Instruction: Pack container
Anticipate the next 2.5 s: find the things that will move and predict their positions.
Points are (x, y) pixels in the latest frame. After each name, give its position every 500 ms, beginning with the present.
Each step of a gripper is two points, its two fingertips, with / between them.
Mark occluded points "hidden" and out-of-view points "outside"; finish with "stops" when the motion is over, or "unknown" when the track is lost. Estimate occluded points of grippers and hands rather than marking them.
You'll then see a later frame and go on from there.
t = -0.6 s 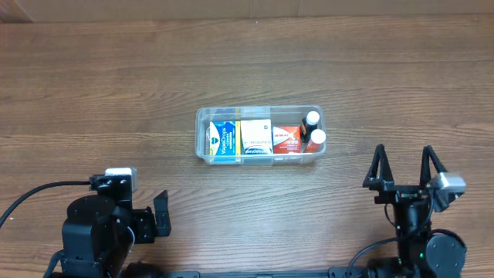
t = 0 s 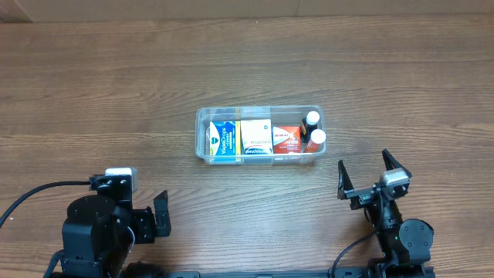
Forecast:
robot's left gripper: (118, 196)/(165, 194) (118, 196)/(165, 194) (118, 196)/(165, 194) (128, 166)/(170, 164) (131, 164)/(172, 164) (131, 164)/(173, 164)

